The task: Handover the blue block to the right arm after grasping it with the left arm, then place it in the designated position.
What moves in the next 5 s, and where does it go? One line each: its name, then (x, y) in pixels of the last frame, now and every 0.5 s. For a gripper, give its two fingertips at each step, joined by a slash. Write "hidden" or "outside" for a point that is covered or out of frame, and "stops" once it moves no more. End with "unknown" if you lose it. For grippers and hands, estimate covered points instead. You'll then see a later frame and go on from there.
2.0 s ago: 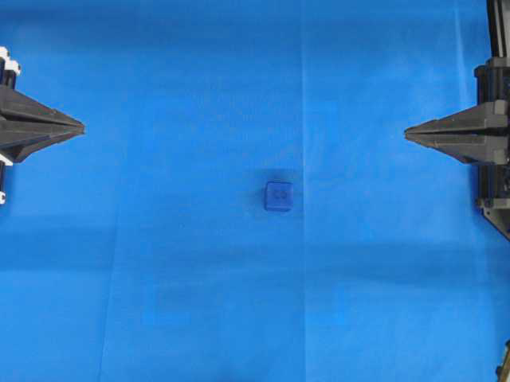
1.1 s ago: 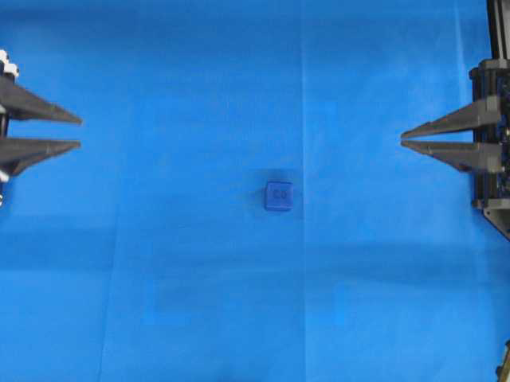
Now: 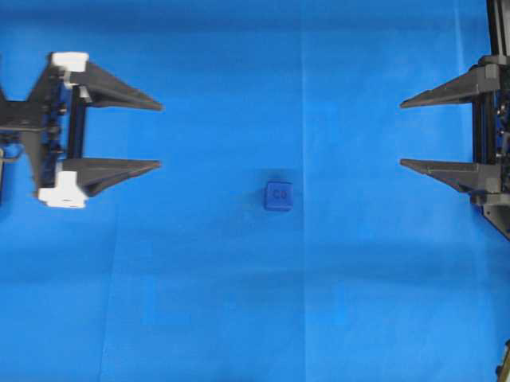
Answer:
robot's left gripper: (160, 99)/(154, 171) (276, 107)/(276, 178) (315, 115)/(315, 185) (313, 139)/(315, 203) (312, 158)/(305, 224) (312, 160)/(305, 225) (311, 160)/(304, 225) (311, 159)/(305, 225) (306, 165)/(301, 228) (286, 168)/(287, 223) (284, 177)/(287, 228)
robot's right gripper: (411, 169)/(406, 97) (410, 168)/(406, 97) (410, 167)/(406, 96) (407, 168)/(403, 97) (405, 168)/(401, 98) (405, 168)/(401, 97) (404, 168)/(400, 98) (404, 168)/(400, 98) (404, 168)/(400, 98) (400, 169)/(396, 100) (396, 169)/(393, 100)

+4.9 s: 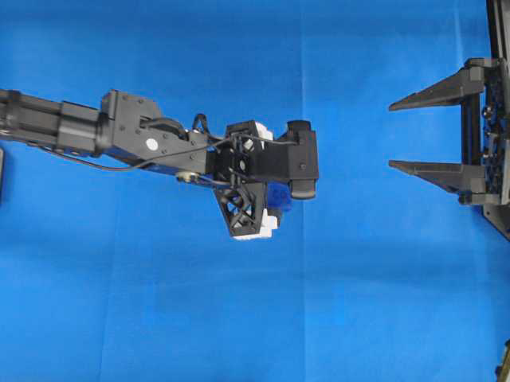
blue block: (279, 196) (279, 196) (278, 196) (276, 197) (275, 192) (277, 178) (283, 165) (283, 159) (284, 152) (284, 150) (281, 148)
robot's left gripper: (284, 172)/(287, 225) (286, 181)/(289, 231) (285, 184)/(288, 227) (285, 193)/(287, 219) (279, 187)/(280, 215) (283, 168)/(284, 201) (291, 150)/(291, 187) (292, 136)/(293, 174) stops

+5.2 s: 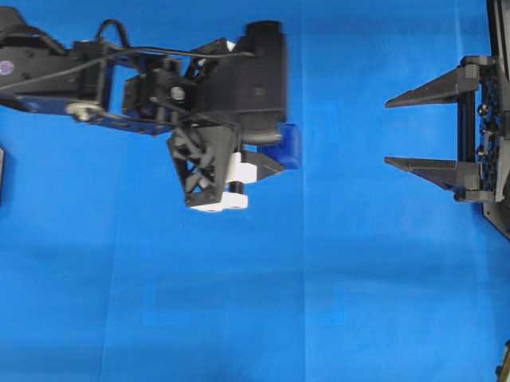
blue block: (279, 146) (244, 136) (224, 137) (219, 138) stops
robot's left gripper: (287, 133)/(287, 172) (249, 121)/(248, 161) (223, 121)/(221, 161) stops
robot's right gripper: (392, 166)/(390, 98) (392, 166)/(390, 97) (392, 166)/(390, 98) (393, 162)/(392, 90) (391, 166)/(394, 91) (387, 168)/(395, 116) (382, 170)/(388, 122) (382, 171)/(388, 123) (382, 171)/(388, 123) (379, 172)/(383, 125) (323, 174)/(318, 125)

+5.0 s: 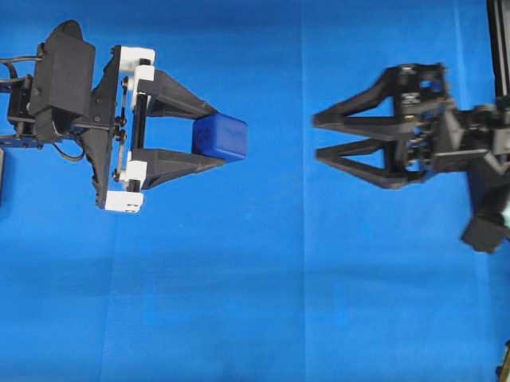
blue block: (219, 138) (219, 138) (219, 137) (220, 136) (220, 135) (233, 133) (266, 129) (300, 125) (314, 124) (318, 124) (325, 124)
robot's left gripper: (223, 121)/(221, 161) (223, 121)/(221, 161) (223, 121)/(221, 161) (223, 122)/(221, 161) (223, 122)/(220, 161) (223, 106)/(217, 183) stops
robot's right gripper: (325, 174)/(321, 125) (255, 176)/(238, 132) (212, 175)/(189, 134) (209, 155)/(196, 133) (209, 154)/(196, 132) (209, 153)/(196, 130) (231, 148)/(220, 126) (291, 140)/(287, 116) (294, 139)/(290, 114) (298, 145)/(295, 107) (305, 146)/(304, 110)

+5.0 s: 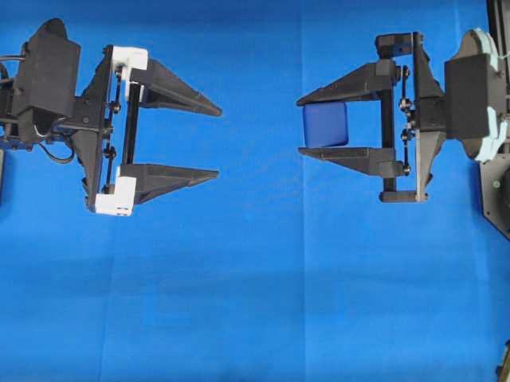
blue block: (325, 124) (325, 125) (325, 126) (326, 125) (334, 137) (349, 152) (351, 160) (344, 166) (329, 176) (304, 191) (278, 205)
robot's right gripper: (305, 146)/(304, 110) (305, 147)/(304, 111) (305, 148)/(304, 111) (305, 148)/(305, 111) (311, 157)/(311, 123) (333, 176)/(336, 145) (336, 176)/(339, 145) (336, 176)/(339, 145) (303, 202)/(305, 174) (273, 221)/(274, 196) (265, 228)/(266, 204)

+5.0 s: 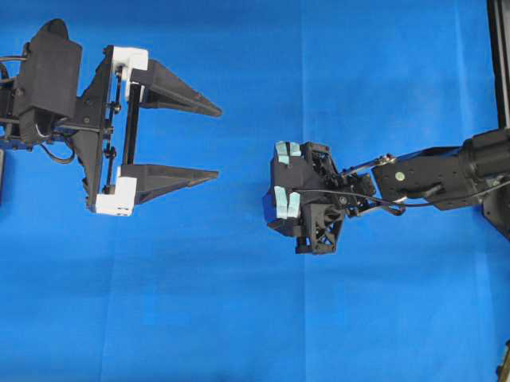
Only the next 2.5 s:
blue block: (278, 205) (276, 208) (273, 207) (279, 209) (288, 209) (288, 209)
robot's right gripper: (265, 227)/(266, 204) (264, 231)/(264, 208) (261, 228)/(263, 205) (258, 237)/(262, 195) (258, 235)/(262, 195) (273, 212)/(279, 166)

